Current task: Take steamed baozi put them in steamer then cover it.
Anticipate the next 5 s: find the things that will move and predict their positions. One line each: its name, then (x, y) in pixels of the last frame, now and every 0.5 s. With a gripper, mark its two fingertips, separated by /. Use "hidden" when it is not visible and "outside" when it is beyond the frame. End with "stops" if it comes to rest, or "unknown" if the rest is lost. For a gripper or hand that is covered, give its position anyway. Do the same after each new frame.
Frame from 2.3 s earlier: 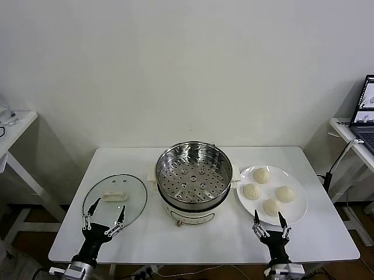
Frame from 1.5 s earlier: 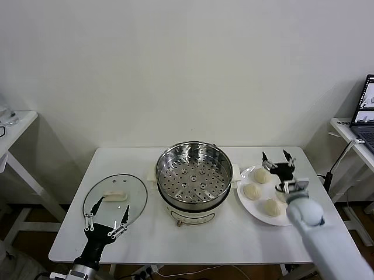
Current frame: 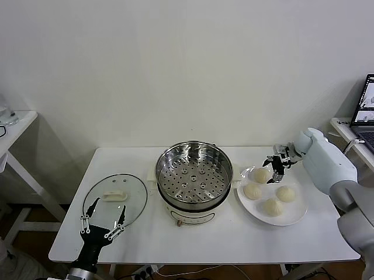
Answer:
white baozi: (262, 176) (262, 176) (253, 172) (231, 164) (209, 156) (199, 155) (195, 159) stops
robot's right gripper: (266, 167)/(270, 185) (265, 170)/(268, 183) (260, 154)/(266, 167) (220, 133)/(233, 144) (198, 147)/(214, 153) (193, 156)/(209, 160) (188, 158)/(207, 163) (193, 147)/(213, 156) (241, 145)/(252, 164) (254, 170)/(262, 189) (255, 181)/(261, 199)

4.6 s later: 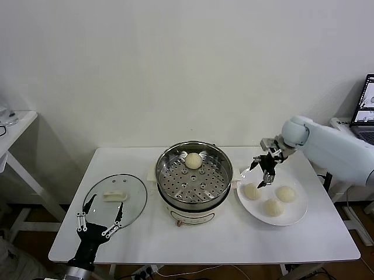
white baozi: (252, 191) (252, 185) (252, 179) (252, 173) (226, 173) (199, 173) (178, 173) (177, 176) stops
robot's right gripper: (255, 173)/(262, 192) (255, 183)/(261, 200) (255, 184)/(259, 197) (253, 160)/(260, 173) (220, 143)/(229, 156) (186, 156)/(195, 169) (178, 168)/(187, 181) (176, 168)/(187, 184) (207, 153)/(221, 170) (262, 165)/(275, 184) (275, 193)/(288, 211)

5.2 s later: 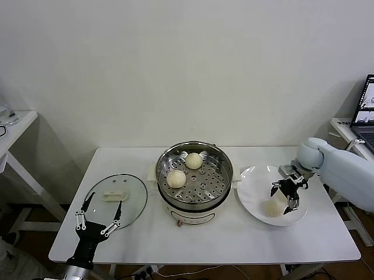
white baozi: (273, 207) (273, 207) (272, 195) (247, 193) (221, 190) (196, 188) (197, 193) stops
robot's right gripper: (275, 197)/(287, 215) (271, 200)/(281, 217) (268, 187)/(278, 202) (229, 148)/(245, 159) (194, 171)/(213, 174) (190, 189)/(209, 188) (189, 197)/(211, 194) (191, 185)/(215, 184) (228, 147)/(245, 162) (279, 158)/(288, 177) (286, 179)/(294, 197)

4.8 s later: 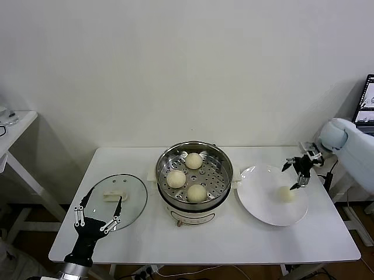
white baozi: (286, 194) (286, 194) (284, 191) (275, 175) (252, 159) (221, 161) (211, 170) (213, 173) stops
robot's left gripper: (92, 189)/(121, 198) (92, 191)/(121, 200) (91, 191)/(120, 200) (91, 190)/(120, 199) (92, 190)/(122, 198) (91, 189)/(120, 197) (89, 189)/(119, 197) (89, 189)/(118, 197) (89, 185)/(119, 194) (91, 174)/(118, 184) (98, 173)/(118, 186)
robot's right gripper: (286, 173)/(294, 191) (286, 184)/(293, 202) (287, 189)/(292, 202) (286, 179)/(291, 192) (250, 149)/(258, 162) (219, 155)/(228, 168) (211, 165)/(220, 177) (209, 166)/(221, 181) (201, 155)/(212, 173) (200, 110)/(194, 134) (254, 105)/(232, 116)

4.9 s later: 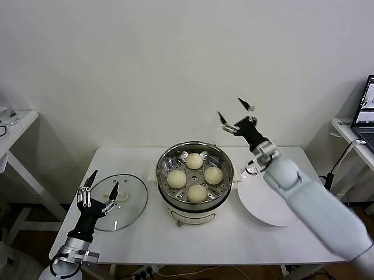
glass lid with cream handle: (115, 202) (115, 202) (115, 202) (115, 202) (115, 202) (115, 202) (112, 200) (101, 179) (130, 161) (174, 164) (192, 169)
robot's left gripper: (96, 171)/(118, 183) (104, 184)/(115, 197) (107, 189)/(114, 202) (109, 185)/(116, 198) (112, 180)/(118, 193) (113, 182)/(116, 190) (114, 186)/(115, 188) (95, 167)/(96, 169) (113, 136)/(114, 138) (171, 141)/(172, 144) (191, 147)/(191, 150)
robot's right gripper: (243, 99)/(222, 113) (288, 140)/(264, 142) (290, 168)/(266, 167) (287, 177)/(264, 175) (285, 179)/(262, 178) (284, 179)/(261, 177) (282, 178)/(259, 177) (280, 178)/(257, 177) (280, 179)/(257, 178) (284, 180)/(261, 178) (286, 179)/(263, 177)

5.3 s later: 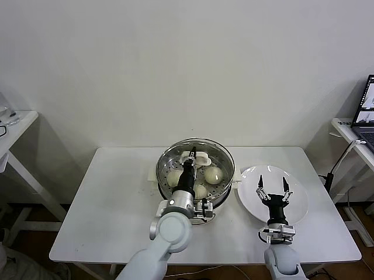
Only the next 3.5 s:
robot's left gripper: (194, 148)/(195, 150) (196, 150)/(196, 153) (195, 151)/(195, 153) (194, 152)/(194, 155) (193, 149)/(193, 162) (177, 144)/(183, 163) (129, 147)/(151, 161) (107, 165)/(131, 173)
robot's right gripper: (286, 179)/(263, 177) (285, 179)/(263, 177) (285, 180)/(262, 177) (284, 179)/(262, 177) (284, 179)/(261, 177) (282, 180)/(260, 178) (283, 185)/(260, 182) (284, 189)/(262, 186)

